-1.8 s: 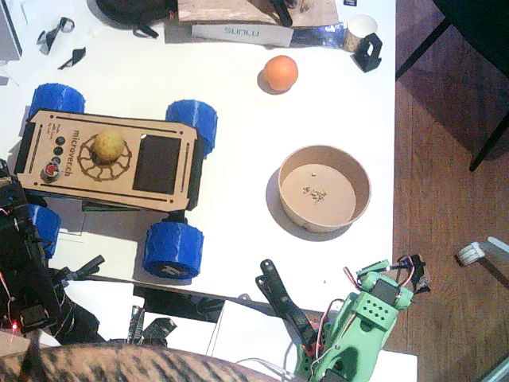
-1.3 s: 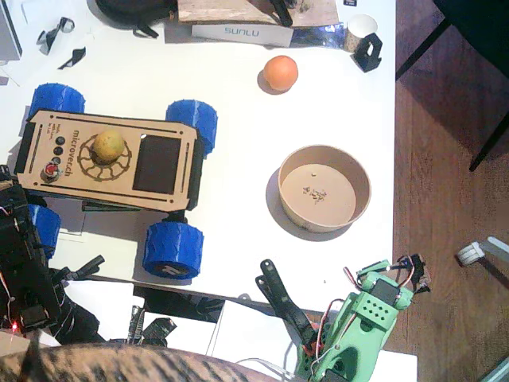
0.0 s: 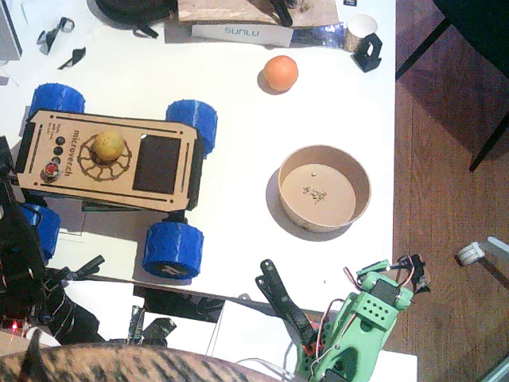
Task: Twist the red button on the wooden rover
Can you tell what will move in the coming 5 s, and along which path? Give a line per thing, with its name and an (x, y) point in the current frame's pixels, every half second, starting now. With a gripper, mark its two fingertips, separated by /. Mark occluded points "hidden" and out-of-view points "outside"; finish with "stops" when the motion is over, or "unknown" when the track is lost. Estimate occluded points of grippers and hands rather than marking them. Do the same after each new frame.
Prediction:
left gripper: (3, 188)/(13, 188) (10, 178)/(22, 177) (18, 168)/(32, 166) (29, 170)/(44, 161) (41, 174)/(52, 161) (44, 175)/(55, 162) stops

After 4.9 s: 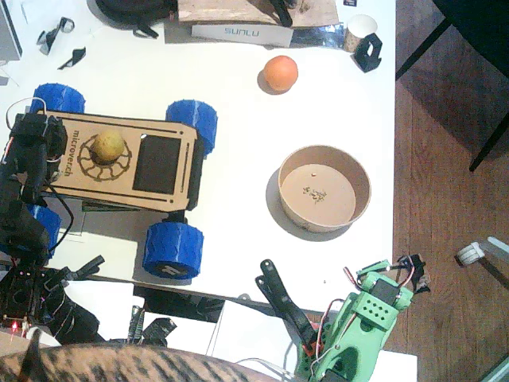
wooden rover with blue wheels: (111, 169) (111, 169) (111, 169) (111, 169) (111, 169) (111, 169) (112, 169) (113, 169) (115, 170) (120, 171) (122, 172)
yellow round fruit: (109, 146) (109, 146) (109, 146) (109, 146) (109, 146) (109, 146) (110, 146) (111, 146) (114, 147) (118, 148) (120, 148)
left gripper: (45, 176)/(56, 165) (45, 176)/(56, 165) (45, 175)/(56, 165) (45, 175)/(56, 166) (45, 173)/(58, 167) (45, 171)/(59, 169) (46, 169)/(60, 171) (47, 168)/(61, 172) (50, 167)/(63, 175) (57, 167)/(66, 178) (61, 167)/(68, 180)

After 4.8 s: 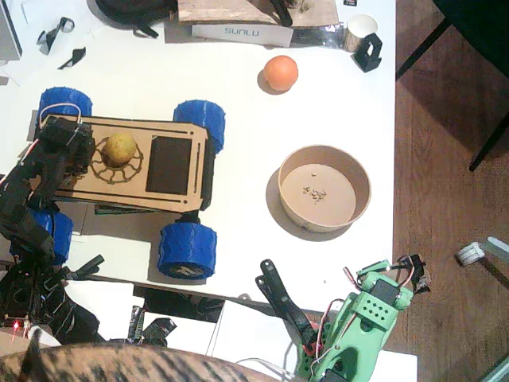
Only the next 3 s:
left gripper: (60, 167)/(68, 180) (61, 167)/(70, 181) (61, 168)/(72, 183) (46, 181)/(57, 193) (21, 202)/(31, 209) (17, 211)/(26, 214) (18, 216)/(26, 216)

